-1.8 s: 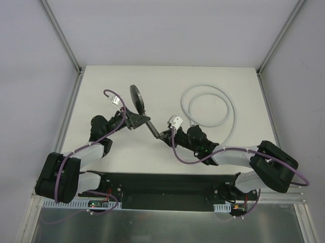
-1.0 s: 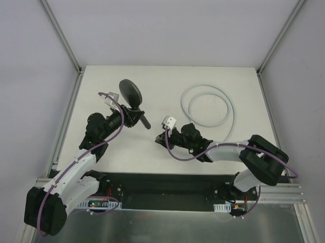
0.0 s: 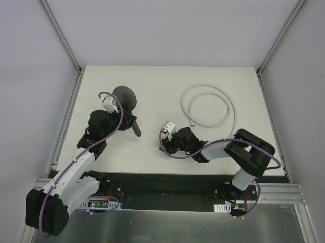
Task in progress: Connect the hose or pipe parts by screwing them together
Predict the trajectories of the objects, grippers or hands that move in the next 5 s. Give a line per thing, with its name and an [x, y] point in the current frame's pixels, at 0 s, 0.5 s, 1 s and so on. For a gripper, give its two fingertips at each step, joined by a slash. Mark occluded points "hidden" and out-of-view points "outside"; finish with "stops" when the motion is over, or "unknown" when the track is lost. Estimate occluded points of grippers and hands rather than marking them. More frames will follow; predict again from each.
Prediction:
dark grey shower head: [127, 105] [128, 105] [128, 105] [128, 105] [128, 105] [127, 102] [127, 97] [125, 98] [125, 99] [125, 101] [122, 102]
robot's left gripper: [132, 116]/[135, 116] [133, 117]/[136, 117] [133, 116]/[136, 116] [133, 117]/[136, 117] [133, 117]/[137, 116] [134, 114]/[137, 114] [137, 105]/[139, 106] [137, 106]/[138, 105] [137, 106]/[138, 106] [137, 107]/[138, 106] [133, 108]/[134, 106]
robot's right gripper: [159, 148]/[165, 141] [160, 144]/[164, 139] [159, 141]/[164, 136] [159, 137]/[162, 134] [158, 134]/[160, 133] [160, 136]/[161, 135] [155, 135]/[156, 133] [158, 132]/[160, 130] [160, 130]/[161, 128] [159, 130]/[161, 128] [159, 127]/[161, 125]

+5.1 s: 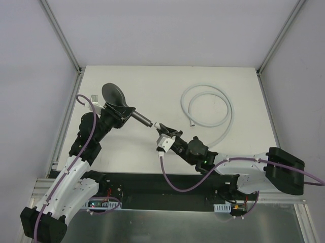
dark grey shower head: [121, 101] [120, 101] [119, 101] [120, 101] [121, 101] [124, 102] [127, 101] [131, 99] [134, 98] [136, 97] [141, 99]
robot's left gripper: [133, 110]/[134, 108] [132, 110]/[134, 108] [132, 110]/[134, 108] [132, 111]/[133, 108] [135, 111]/[136, 109] [138, 112]/[140, 110] [142, 113]/[143, 111] [144, 111]/[146, 110] [147, 109]/[148, 109] [149, 109]/[150, 109] [151, 110]/[152, 111]
robot's right gripper: [158, 127]/[159, 125] [155, 127]/[156, 125] [154, 128]/[155, 126] [153, 127]/[154, 125] [155, 127]/[156, 125] [157, 127]/[158, 125] [161, 129]/[162, 127] [162, 129]/[163, 127] [162, 128]/[163, 127] [164, 128]/[165, 126] [164, 130]/[165, 128]

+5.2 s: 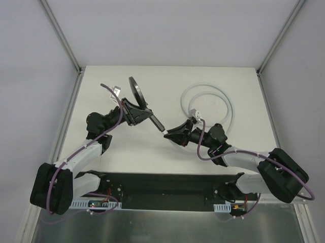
dark grey shower head: [143, 102] [145, 105] [145, 107] [142, 107] [136, 107] [131, 107] [130, 105] [131, 106] [134, 108] [134, 106] [129, 103]
robot's left gripper: [152, 112]/[153, 114] [154, 116]/[154, 117] [154, 116]/[154, 117] [153, 120]/[154, 122] [143, 115]/[145, 115] [140, 119]/[143, 118] [139, 117]/[142, 115] [138, 118]/[141, 116] [146, 118]/[147, 119] [146, 116]/[148, 117] [141, 114]/[143, 112]
robot's right gripper: [164, 133]/[165, 132] [166, 137]/[166, 136] [165, 137]/[165, 136] [171, 125]/[177, 116] [157, 141]/[167, 126] [147, 141]/[155, 126] [149, 142]/[155, 130] [152, 134]/[154, 131] [157, 136]/[159, 133] [158, 139]/[164, 126] [155, 137]/[165, 124]

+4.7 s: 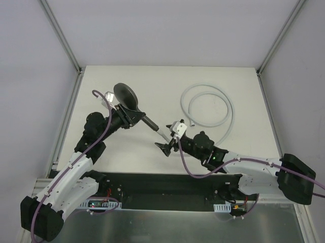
dark grey shower head: [131, 102] [129, 103] [131, 103] [138, 107] [130, 103] [126, 105] [135, 105] [133, 102] [129, 100] [127, 100] [133, 105]
robot's left gripper: [142, 113]/[144, 112] [140, 116]/[142, 114] [145, 113]/[147, 113] [149, 117]/[151, 118] [142, 114]/[144, 113] [138, 116]/[140, 114] [147, 116]/[149, 116] [145, 113]/[147, 113] [140, 113]/[142, 111] [137, 115]/[139, 112] [148, 117]/[150, 117]
robot's right gripper: [155, 142]/[166, 126] [153, 132]/[158, 125] [156, 130]/[158, 127] [158, 138]/[161, 131] [154, 139]/[166, 123] [154, 129]/[156, 126] [157, 134]/[159, 131] [161, 139]/[170, 126] [153, 133]/[162, 121] [154, 126]/[156, 123] [159, 134]/[161, 131]

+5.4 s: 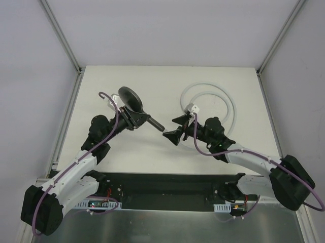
dark grey shower head: [136, 105] [127, 101] [125, 105] [130, 107] [127, 104] [124, 106] [130, 103] [135, 105] [130, 104] [126, 106] [134, 104]
robot's left gripper: [147, 114]/[149, 114] [140, 111]/[142, 109] [136, 116]/[138, 113] [143, 117]/[145, 117] [141, 114]/[143, 114] [138, 115]/[140, 113] [142, 113]/[144, 112] [149, 117]/[151, 118] [143, 114]/[144, 112] [140, 117]/[142, 114] [147, 115]/[148, 115]
robot's right gripper: [163, 134]/[172, 121] [155, 137]/[167, 121] [153, 127]/[155, 123] [158, 131]/[160, 127] [157, 138]/[167, 123] [155, 133]/[162, 121] [158, 124]/[160, 121] [160, 135]/[163, 130] [157, 138]/[169, 122] [158, 126]/[160, 123] [162, 128]/[164, 124]

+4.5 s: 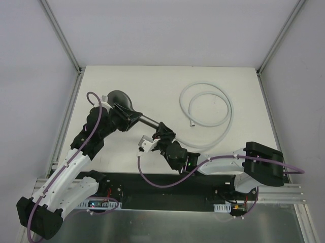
dark grey shower head: [126, 106] [135, 104] [151, 115] [151, 115] [151, 115] [151, 116] [151, 117] [151, 116] [147, 109] [143, 104] [140, 102]
robot's left gripper: [140, 117]/[142, 114] [147, 116]/[148, 116] [147, 111]/[147, 111] [137, 119]/[144, 113] [133, 123]/[142, 115] [140, 122]/[150, 114] [147, 124]/[156, 116] [156, 123]/[157, 122] [152, 118]/[154, 116] [149, 113]/[151, 111] [149, 111]/[151, 110]
robot's right gripper: [158, 126]/[160, 123] [163, 128]/[165, 125] [172, 128]/[174, 125] [170, 135]/[177, 128] [162, 135]/[171, 126] [163, 131]/[166, 128] [162, 133]/[165, 130] [162, 134]/[165, 131] [166, 138]/[177, 125] [164, 135]/[166, 132] [163, 133]/[164, 132]

